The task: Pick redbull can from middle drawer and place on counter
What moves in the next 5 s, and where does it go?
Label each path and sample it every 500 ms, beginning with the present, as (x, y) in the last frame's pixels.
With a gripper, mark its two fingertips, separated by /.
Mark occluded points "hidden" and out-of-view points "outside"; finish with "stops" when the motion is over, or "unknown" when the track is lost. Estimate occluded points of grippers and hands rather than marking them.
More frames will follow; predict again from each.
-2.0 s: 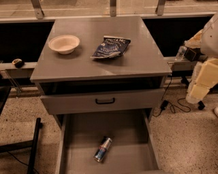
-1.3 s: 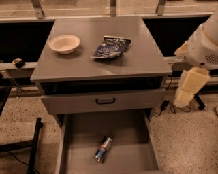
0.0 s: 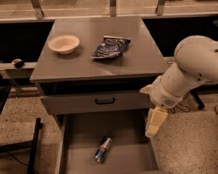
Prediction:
robot gripper: (140, 91)/(149, 136) (130, 97)/(146, 146) (133, 98)/(147, 146) (114, 110)/(137, 153) (110, 114)/(135, 155) (107, 115)/(132, 154) (97, 120)/(123, 152) (89, 132)/(119, 156) (87, 140)/(118, 158) (86, 143)/(115, 161) (89, 148)/(109, 161)

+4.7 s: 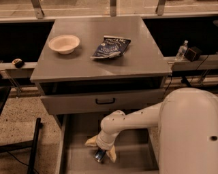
Red Bull can: (103, 150) (103, 150) (101, 150) (98, 148) (92, 142) (96, 138) (104, 136) (111, 130) (129, 118) (129, 118) (131, 111)
robot gripper: (85, 144)/(114, 162) (90, 150)/(107, 161) (91, 154)/(103, 162) (88, 154)/(99, 161) (80, 146)/(90, 156) (84, 142)/(94, 153) (93, 138)/(102, 150) (100, 131)/(108, 144) (117, 116)/(122, 132) (118, 115)/(122, 131) (124, 104)/(124, 120)

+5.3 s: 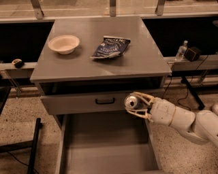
Red Bull can: (134, 105) (137, 98) (140, 91) (151, 79) (162, 63) (167, 51) (161, 48) (155, 47) (152, 47) (151, 47) (151, 50)
robot gripper: (130, 94)/(126, 108) (136, 86)/(129, 100) (141, 78)/(133, 91) (155, 64)/(143, 76) (168, 47)/(154, 59) (174, 34)/(160, 44) (171, 32)/(156, 38) (164, 33)/(150, 38) (160, 33)/(147, 38) (159, 32)/(145, 38) (157, 31)/(144, 38)

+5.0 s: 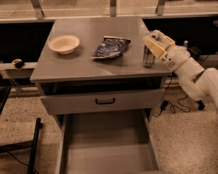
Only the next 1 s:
robot gripper: (157, 31)/(144, 38) (163, 34)/(138, 52) (168, 33)/(140, 55)

